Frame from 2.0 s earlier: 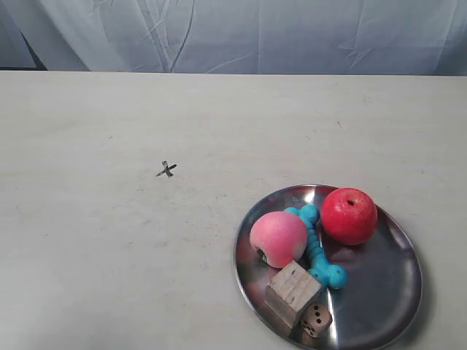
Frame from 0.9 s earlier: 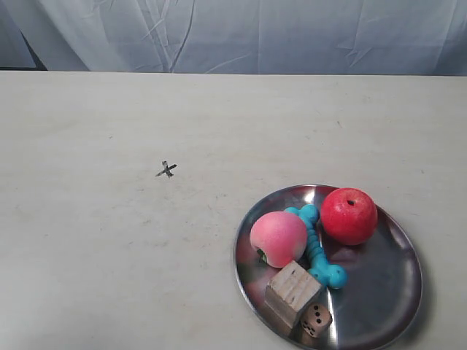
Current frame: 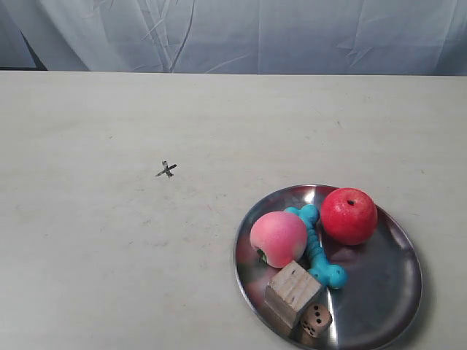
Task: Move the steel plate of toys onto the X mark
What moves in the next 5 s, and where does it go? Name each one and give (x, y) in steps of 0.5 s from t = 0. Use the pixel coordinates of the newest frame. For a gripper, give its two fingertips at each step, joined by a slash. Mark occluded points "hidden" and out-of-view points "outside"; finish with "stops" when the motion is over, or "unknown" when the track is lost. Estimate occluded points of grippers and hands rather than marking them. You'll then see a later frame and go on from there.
robot's left gripper: outside outside (33, 73)/(34, 73) (155, 181)/(156, 181) (179, 203)/(180, 203) (214, 225)/(215, 225) (206, 234)/(219, 220) (233, 251)/(252, 239) (246, 249)/(255, 243) (249, 246)/(251, 245) (249, 246)/(251, 245)
robot's right gripper: outside outside outside (443, 219)/(443, 219) (438, 235)/(438, 235) (423, 247)/(423, 247) (418, 228)/(457, 242) (424, 230)/(466, 246) (421, 232)/(462, 249) (406, 265)/(445, 286) (411, 275)/(434, 288)

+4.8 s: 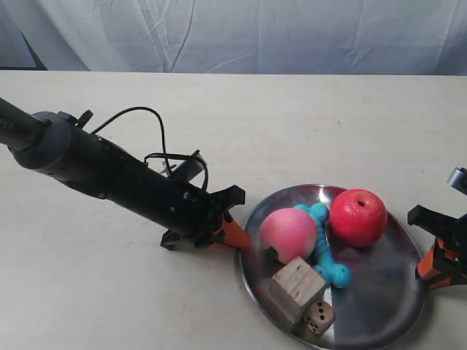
round steel plate of toys: (333, 268) (326, 265) (311, 249) (295, 233) (280, 217) (257, 195) (204, 175) (159, 163) (147, 178) (144, 178) (150, 181)
robot's left gripper: (249, 246)/(251, 245) (246, 245)/(248, 244) (235, 242)/(237, 241) (220, 216)/(223, 215) (211, 210)/(213, 209) (197, 184)/(199, 183) (152, 155)/(154, 154) (89, 150)/(92, 149) (86, 172)/(89, 172) (76, 175)/(98, 171) (77, 176)/(98, 172)
robot's right gripper: (417, 278)/(428, 285) (402, 293)/(411, 297) (390, 266)/(395, 268) (373, 245)/(375, 246) (355, 226)/(357, 227) (340, 210)/(342, 211) (289, 179)/(292, 180) (224, 174)/(226, 175) (216, 188)/(218, 189) (207, 188)/(214, 190) (198, 184)/(227, 192)

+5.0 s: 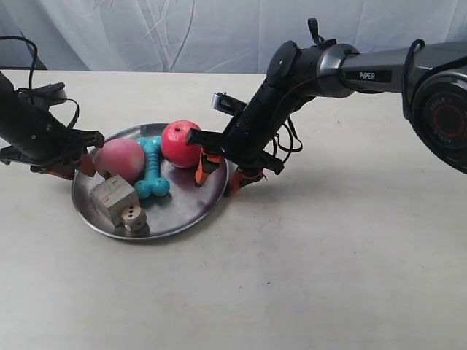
robot's left gripper: (77, 176)/(98, 172) (59, 160)/(77, 158) (38, 90)/(39, 90) outside outside outside outside outside outside outside outside
robot's right gripper: (198, 184)/(227, 192) (221, 179)/(252, 182) (268, 138)/(269, 138) (317, 87)/(317, 87) (389, 95)/(390, 95) (397, 88)/(397, 87) (454, 62)/(454, 61) outside outside stops

